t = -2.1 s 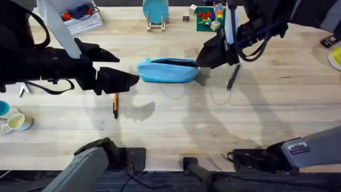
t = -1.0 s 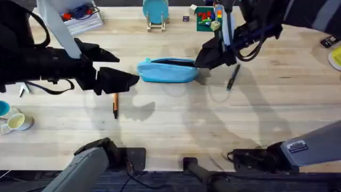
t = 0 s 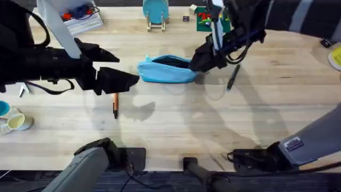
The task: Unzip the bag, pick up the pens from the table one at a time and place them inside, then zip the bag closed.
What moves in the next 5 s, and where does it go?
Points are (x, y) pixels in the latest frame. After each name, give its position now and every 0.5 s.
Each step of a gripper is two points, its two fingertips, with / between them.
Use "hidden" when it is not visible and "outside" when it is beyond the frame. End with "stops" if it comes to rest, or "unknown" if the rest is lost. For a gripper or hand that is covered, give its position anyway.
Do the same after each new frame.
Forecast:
robot's right gripper: (190, 67)/(190, 67) (188, 69)/(188, 69) (189, 78)/(187, 61) (189, 79)/(187, 60) (187, 75)/(188, 56) (193, 59)/(196, 35) (204, 58)/(210, 28) (215, 72)/(223, 46) (221, 74)/(230, 48) (221, 74)/(230, 48) (218, 71)/(233, 50)

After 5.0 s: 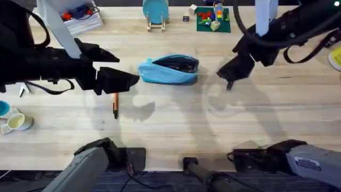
robot's right gripper: (218, 71)/(233, 50) (222, 60)/(248, 53) (230, 54)/(259, 61) (230, 54)/(258, 65) (236, 58)/(261, 72) (231, 66)/(255, 79) (227, 68)/(250, 79) (226, 69)/(247, 80) (224, 68)/(245, 80) (232, 72)/(235, 74) (233, 73)/(233, 73)

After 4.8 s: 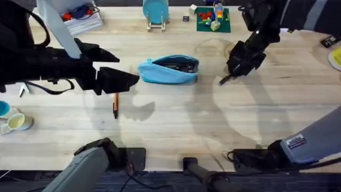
black pen: (230, 75) (230, 75) (236, 59) (246, 37) (245, 28) (231, 27) (210, 30) (199, 34) (191, 40) (188, 47) (183, 55)
robot's right gripper: (233, 73)/(233, 73) (233, 72)/(233, 72) (238, 56)/(238, 56) (248, 32)/(248, 32) (249, 21)/(249, 21) (228, 25)/(228, 25) (207, 31)/(207, 31) (196, 32)/(196, 32) (188, 40)/(188, 40) (186, 45)/(186, 45) (182, 54)/(182, 54)

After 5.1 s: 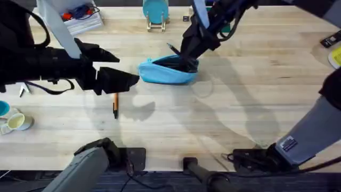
black pen: (182, 57) (180, 60) (176, 63) (175, 64) stops
robot's left gripper: (119, 60)/(137, 74) (119, 60)/(137, 74) (119, 60)/(137, 74) (119, 60)/(137, 74) (119, 60)/(137, 74) (119, 60)/(137, 74) (119, 60)/(137, 74) (119, 60)/(137, 74) (119, 60)/(137, 74) (119, 61)/(137, 74) (106, 77)/(128, 75)
robot's right gripper: (180, 56)/(180, 56) (177, 62)/(177, 62) (178, 64)/(177, 60) (180, 72)/(175, 52) (177, 68)/(175, 49) (179, 54)/(180, 30) (199, 43)/(202, 13) (213, 41)/(219, 3) (232, 82)/(240, 43) (229, 92)/(243, 61) (223, 92)/(236, 65)

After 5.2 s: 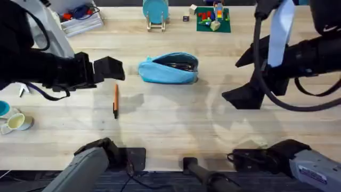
orange pen: (116, 101) (116, 101) (116, 101) (116, 101) (116, 101) (116, 101) (116, 101) (116, 100) (116, 100) (111, 90) (102, 71)
robot's left gripper: (97, 84)/(122, 77) (90, 91)/(116, 80) (83, 95)/(110, 83) (91, 101)/(115, 89) (99, 99)/(124, 92) (102, 103)/(126, 96) (104, 101)/(126, 95) (116, 97)/(116, 97) (116, 97)/(116, 97) (112, 86)/(112, 86) (101, 68)/(101, 68)

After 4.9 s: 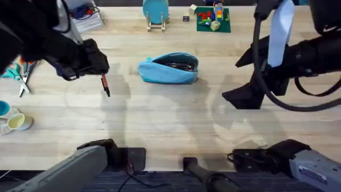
orange pen: (103, 76) (96, 51) (119, 44) (142, 37) (161, 32) (169, 36) (175, 41) (174, 49) (172, 54) (173, 60) (177, 64)
robot's left gripper: (103, 71)/(103, 71) (96, 46)/(96, 46) (106, 21)/(106, 21) (144, 23)/(144, 23) (163, 33)/(163, 33) (170, 35)/(170, 36) (177, 41)/(177, 41) (177, 49)/(177, 49) (176, 53)/(176, 53) (174, 59)/(174, 59) (171, 51)/(177, 69)

